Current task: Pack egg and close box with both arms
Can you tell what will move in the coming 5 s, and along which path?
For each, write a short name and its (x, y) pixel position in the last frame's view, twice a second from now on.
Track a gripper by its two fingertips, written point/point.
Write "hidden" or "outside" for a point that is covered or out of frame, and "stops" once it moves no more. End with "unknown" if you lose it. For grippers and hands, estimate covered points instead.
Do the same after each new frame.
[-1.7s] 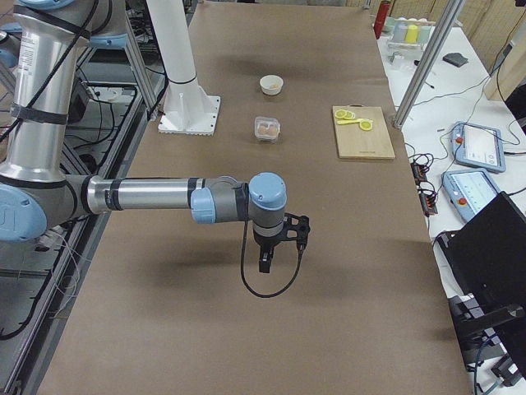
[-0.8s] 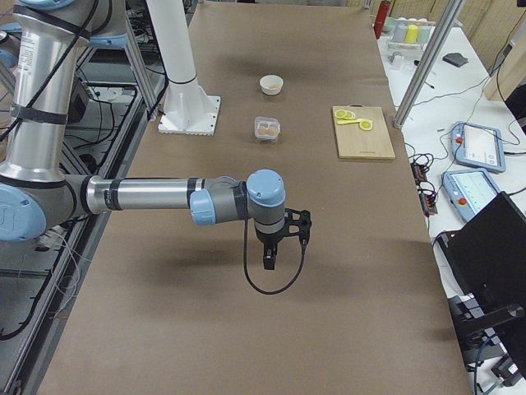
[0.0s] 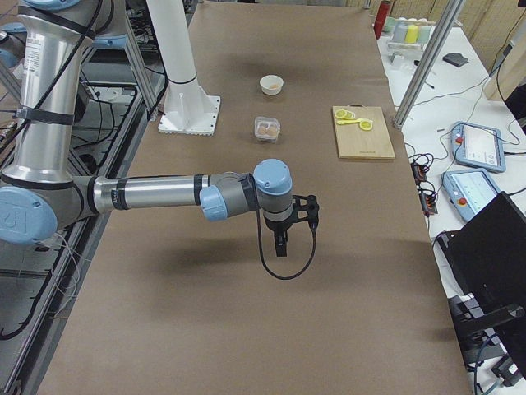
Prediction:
robot's left gripper: outside outside/(302, 2) (294, 19)/(300, 24) (283, 46)/(291, 53) (270, 63)/(278, 71) (267, 72)/(274, 79) (268, 75)/(275, 83) (270, 80)/(276, 86) stops
robot's right gripper: (282, 226)/(283, 253) (290, 215)/(292, 241) (297, 200)/(299, 225) (300, 195)/(300, 218) stops

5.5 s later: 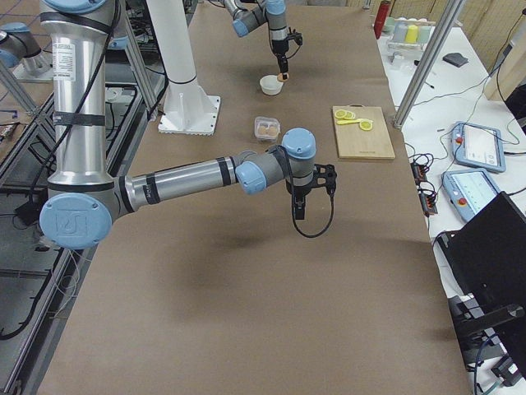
brown egg: (283, 77) (281, 89) (279, 100) (271, 109) (264, 114) (263, 117) (264, 121) stops
robot's left gripper: (282, 76)/(284, 80) (286, 82)/(284, 85) (282, 100)/(278, 101) (277, 109)/(271, 110) (266, 116)/(259, 117) (266, 118)/(259, 119) (266, 118)/(259, 119) (267, 117)/(258, 118) (271, 113)/(263, 114) (288, 102)/(281, 103) (304, 71)/(297, 74)
robot's right gripper: (299, 194)/(300, 217) (299, 193)/(300, 217) (299, 192)/(300, 216) (299, 192)/(300, 216) (299, 192)/(300, 216) (300, 192)/(301, 215) (301, 191)/(302, 214) (301, 191)/(302, 214) (301, 190)/(302, 213) (304, 180)/(305, 203) (302, 167)/(301, 190)

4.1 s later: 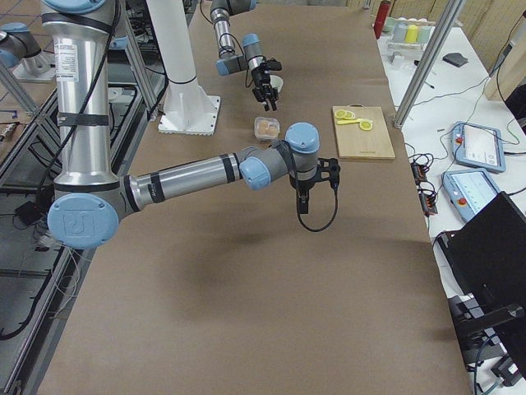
robot's left gripper: (273, 112)/(265, 112) (291, 99)/(284, 100) (307, 64)/(301, 67) (314, 34)/(312, 36) (313, 18)/(310, 22) (313, 8)/(309, 13) (312, 2)/(309, 7) (312, 2)/(309, 7) outside/(302, 5) outside outside
robot's right gripper: (302, 189)/(303, 212) (304, 177)/(305, 200) (301, 166)/(300, 188) (293, 154)/(291, 175) (278, 149)/(278, 154) (269, 134)/(269, 134) (262, 122)/(262, 122) (263, 111)/(263, 111) (281, 106)/(281, 108) (306, 115)/(303, 130) (329, 148)/(331, 166)

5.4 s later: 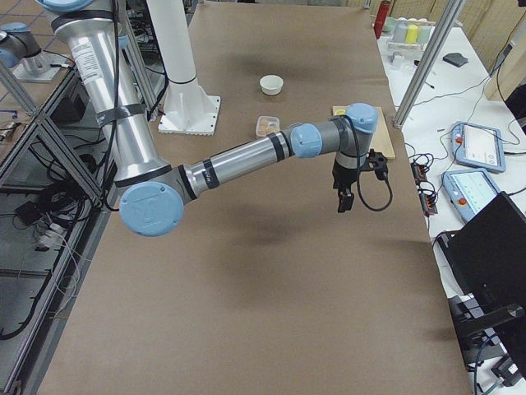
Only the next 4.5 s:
robot's right gripper: (335, 191)/(340, 213) (303, 242)/(306, 269) (275, 257)/(276, 285) stops

